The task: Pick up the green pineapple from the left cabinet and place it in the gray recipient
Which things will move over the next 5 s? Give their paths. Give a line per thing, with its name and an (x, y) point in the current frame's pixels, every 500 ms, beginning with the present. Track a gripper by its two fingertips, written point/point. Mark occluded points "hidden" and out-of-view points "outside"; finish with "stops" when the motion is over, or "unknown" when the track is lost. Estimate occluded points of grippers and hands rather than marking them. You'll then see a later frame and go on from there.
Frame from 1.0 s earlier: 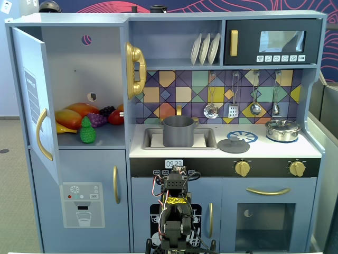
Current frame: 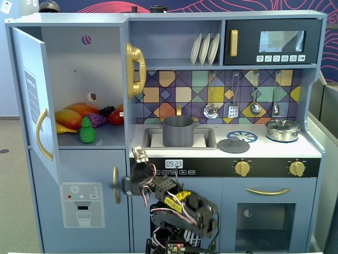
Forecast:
green toy pineapple: (87, 131) (87, 131) (87, 131) (87, 131) (81, 132) (99, 116) (146, 104) (167, 104) hidden hidden (177, 129)
black robot gripper: (109, 186)/(110, 184) (89, 153)/(92, 151) (81, 140)/(98, 137) (76, 139)/(96, 133) (74, 137)/(87, 133) (88, 122)/(104, 118) (137, 109)/(153, 106) (160, 108)/(176, 107) (170, 112)/(187, 112) (161, 110)/(179, 110) (174, 168)/(178, 168)

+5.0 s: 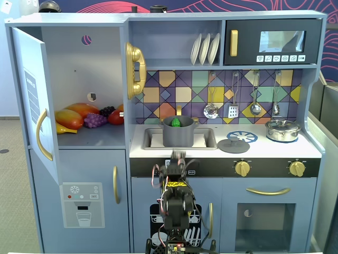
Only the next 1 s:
black robot gripper: (174, 168)/(178, 168) (174, 175)/(178, 175) (175, 181)/(178, 181)

